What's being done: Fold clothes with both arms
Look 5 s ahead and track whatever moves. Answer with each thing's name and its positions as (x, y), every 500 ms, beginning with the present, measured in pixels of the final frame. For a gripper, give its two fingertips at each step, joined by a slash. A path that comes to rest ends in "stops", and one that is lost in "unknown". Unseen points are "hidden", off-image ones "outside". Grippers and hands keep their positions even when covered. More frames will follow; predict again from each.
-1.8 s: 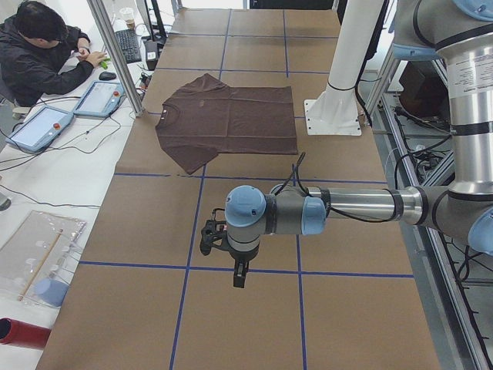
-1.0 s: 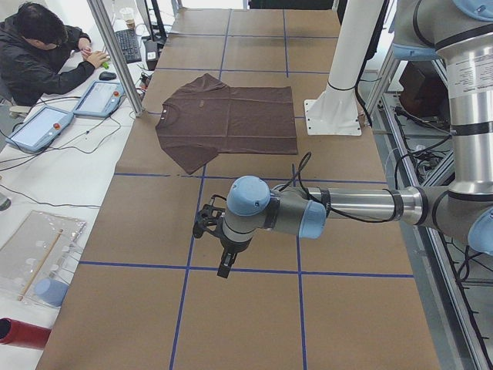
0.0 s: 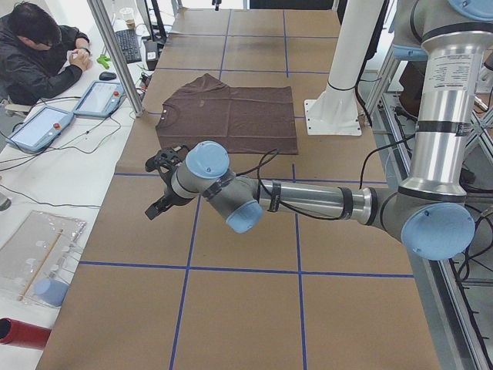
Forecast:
robot's right gripper: (217, 11)/(214, 6) (201, 36)/(201, 30) (201, 63)/(203, 58) (202, 71)/(203, 66) (203, 75)/(204, 70) (204, 77)/(205, 72) (204, 78)/(205, 73) (205, 77)/(205, 75) (202, 76)/(202, 76) (201, 83)/(201, 83) (200, 94)/(200, 94)

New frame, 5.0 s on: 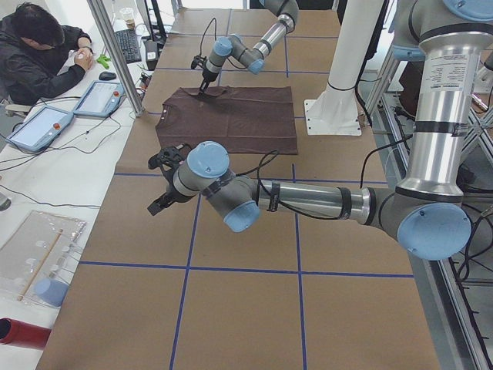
robot's left gripper: (155, 210)/(178, 195) (155, 209)/(178, 194) (164, 195)/(185, 181) (181, 177)/(192, 160) (191, 167)/(194, 157) (190, 171)/(192, 162) (190, 174)/(192, 165) (189, 174)/(191, 166) (189, 175)/(190, 168) (189, 171)/(189, 169) (187, 157)/(187, 157)
robot's right gripper: (200, 95)/(200, 94) (197, 95)/(200, 89) (192, 65)/(194, 57) (198, 32)/(197, 26) (206, 21)/(205, 15) stops

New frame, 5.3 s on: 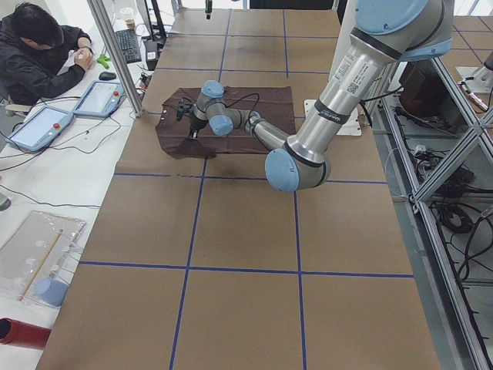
robot's left gripper: (188, 142)/(188, 142) (193, 133)/(193, 132) (193, 134)/(194, 128) (201, 131)/(206, 117) (226, 133)/(231, 118) (262, 138)/(264, 122) (285, 149)/(284, 136) (291, 153)/(289, 142) (293, 155)/(291, 144) stops
robot's right gripper: (208, 20)/(207, 14) (208, 20)/(207, 14) (208, 20)/(207, 14) (214, 29)/(214, 24) (239, 47)/(241, 41) (264, 64)/(266, 59) (276, 70)/(278, 65) stops

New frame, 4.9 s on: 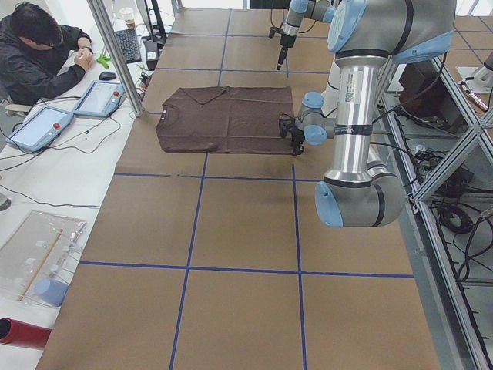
robot's left gripper: (293, 156)/(292, 146) (293, 152)/(293, 150) (293, 150)/(293, 150) (291, 148)/(291, 148) (289, 148)/(288, 148) (287, 147)/(287, 146) (287, 146)/(287, 146) (287, 146)/(287, 146) (287, 146)/(287, 146) (287, 146)/(287, 145) (290, 139)/(290, 138)
robot's right gripper: (277, 70)/(279, 65) (277, 70)/(279, 65) (279, 72)/(281, 67) (284, 81)/(286, 77) (289, 86)/(290, 82) (289, 88)/(291, 83) (290, 91)/(291, 87) (290, 90)/(291, 87) (290, 90)/(291, 87) (289, 89)/(289, 89) (288, 79)/(288, 79)

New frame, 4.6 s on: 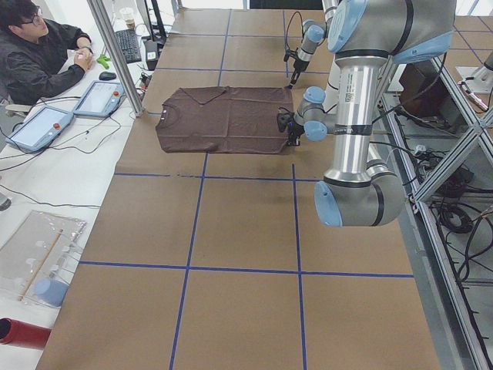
dark brown T-shirt: (226, 120) (233, 118) (239, 116) (238, 116) (230, 118) (223, 120) (221, 121) stops
robot's left gripper: (287, 146)/(287, 145) (295, 131)/(294, 131) (306, 105)/(306, 105) (270, 106)/(270, 105) (230, 117)/(230, 117) (205, 132)/(205, 131) (196, 138)/(196, 138) (192, 144)/(192, 144) (192, 145)/(194, 142) (207, 149)/(213, 136) (240, 157)/(242, 146)
robot's right gripper: (289, 89)/(289, 89) (290, 73)/(290, 73) (294, 52)/(294, 51) (269, 47)/(270, 47) (238, 47)/(238, 47) (213, 67)/(213, 67) (204, 80)/(204, 79) (204, 82)/(204, 81) (204, 85)/(206, 82) (205, 75)/(209, 67) (206, 71)/(209, 63)

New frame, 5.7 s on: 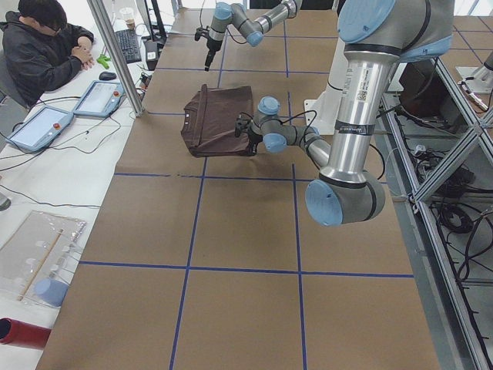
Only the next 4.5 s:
dark brown T-shirt: (219, 123) (219, 123) (219, 123) (219, 122) (219, 122) (216, 125) (206, 129) (197, 133) (193, 134) (193, 135)
robot's left gripper: (248, 156)/(249, 148) (248, 154)/(249, 149) (249, 154)/(249, 149) (250, 154)/(251, 149) (250, 152)/(250, 151) (236, 157)/(236, 157) (191, 168)/(191, 168) (157, 162)/(157, 161) (153, 161)/(157, 156) (164, 159)/(174, 146)
robot's right gripper: (206, 71)/(210, 63) (206, 71)/(210, 63) (206, 71)/(210, 63) (206, 72)/(210, 63) (206, 72)/(210, 63) (206, 72)/(210, 63) (206, 72)/(210, 63) (207, 71)/(210, 63) (210, 80)/(215, 72) (212, 96)/(217, 91)

